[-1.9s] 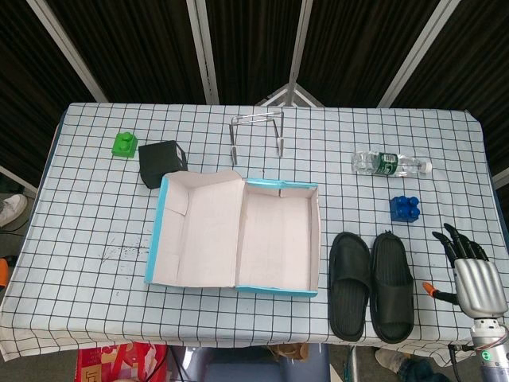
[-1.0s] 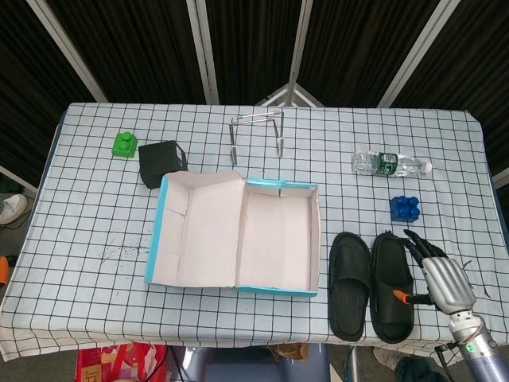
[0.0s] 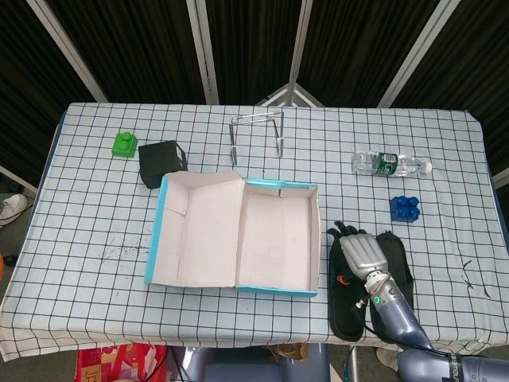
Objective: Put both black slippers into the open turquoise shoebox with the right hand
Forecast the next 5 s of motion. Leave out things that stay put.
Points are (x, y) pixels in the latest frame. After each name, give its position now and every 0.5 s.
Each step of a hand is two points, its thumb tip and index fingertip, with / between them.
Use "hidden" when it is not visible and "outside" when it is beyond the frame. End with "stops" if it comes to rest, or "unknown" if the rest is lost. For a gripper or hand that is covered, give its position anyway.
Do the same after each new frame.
black slipper: (349, 286) (349, 286) (355, 286) (355, 286) (355, 286) (355, 286) (355, 286) (356, 287) (350, 285) (350, 280) (345, 266)
right robot hand: (338, 277)/(328, 232) (340, 277)/(331, 232) (348, 279)/(341, 236) (344, 277)/(336, 232) (356, 271)/(352, 224) (356, 290)/(346, 244) (355, 286)/(348, 243) (360, 285)/(353, 245) (355, 280)/(351, 243) (356, 275)/(352, 236) (351, 263)/(349, 220)

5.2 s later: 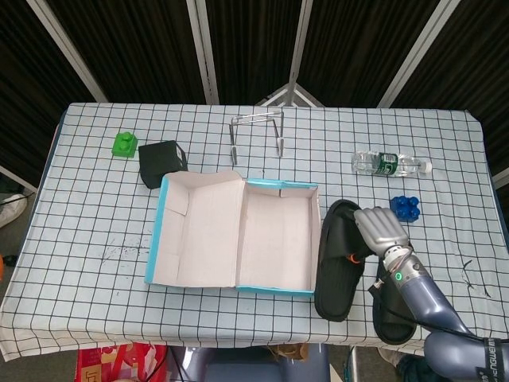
black slipper: (342, 259) (305, 230) (276, 219) (270, 223) (266, 226) (260, 235) (254, 243) (250, 247) (246, 251) (247, 255) (248, 257)
open turquoise shoebox: (235, 234) (235, 234) (235, 234) (235, 234) (235, 234) (234, 237) (232, 241) (228, 244) (224, 249) (223, 253) (222, 254)
right robot hand: (348, 257)/(347, 213) (317, 229)/(318, 183) (293, 225)/(290, 177) (289, 230)/(282, 186) (283, 233)/(277, 191) (276, 241)/(268, 200) (269, 246)/(258, 207) (263, 247)/(254, 208) (260, 252)/(251, 214) (260, 256)/(253, 218) (261, 257)/(252, 220)

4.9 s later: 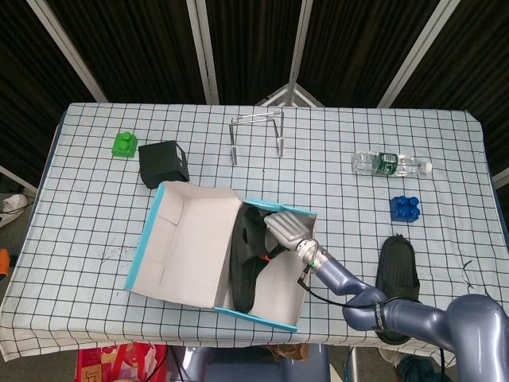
right robot hand: (261, 257)/(253, 220) (260, 257)/(251, 220) (259, 256)/(249, 217) (260, 254)/(250, 214) (262, 253)/(243, 209) (268, 255)/(253, 208) (278, 254)/(258, 206) (299, 249)/(282, 195) (364, 257)/(354, 200) (411, 298)/(409, 238) (423, 326)/(423, 267)

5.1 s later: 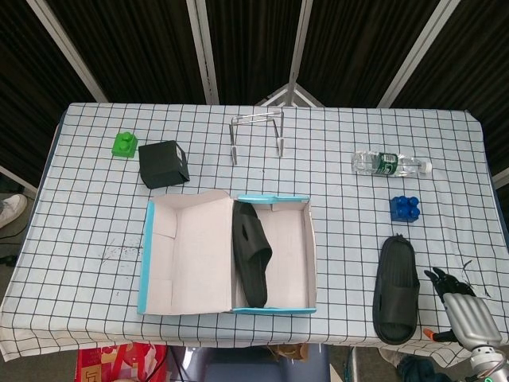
black slipper: (396, 290) (396, 290) (396, 290) (396, 290) (394, 292) (391, 290) (391, 287) (392, 278) (390, 256) (355, 229) (315, 226)
right robot hand: (424, 330)/(425, 272) (413, 333)/(415, 279) (398, 331)/(399, 277) (392, 329)/(391, 279) (389, 327)/(387, 283) (387, 326)/(388, 285) (388, 325)/(389, 285) (390, 318)/(397, 279) (389, 298)/(397, 258) (358, 272)/(362, 229) (317, 263)/(321, 218)

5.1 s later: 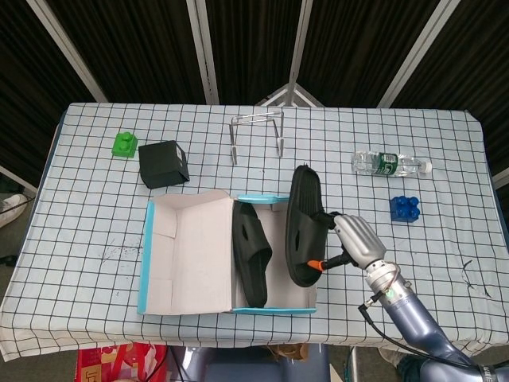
black slipper: (306, 227) (290, 244) (275, 261) (271, 255) (272, 252) (274, 255) (278, 255) (281, 256) stops
right robot hand: (309, 263)/(313, 216) (294, 270)/(302, 224) (282, 283)/(289, 237) (277, 277)/(283, 233) (276, 273)/(284, 232) (277, 276)/(285, 236) (281, 276)/(289, 236) (283, 281)/(291, 241) (284, 285)/(292, 246) (284, 287)/(290, 247) (286, 282)/(287, 242)

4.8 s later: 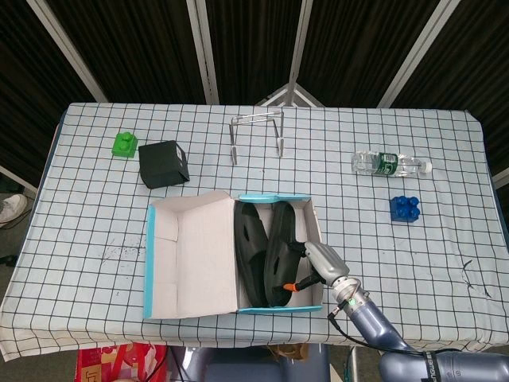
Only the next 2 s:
right robot hand: (284, 286)/(289, 246) (290, 277)/(286, 238) (297, 276)/(291, 230) (326, 264)/(322, 217) (403, 265)/(402, 223)

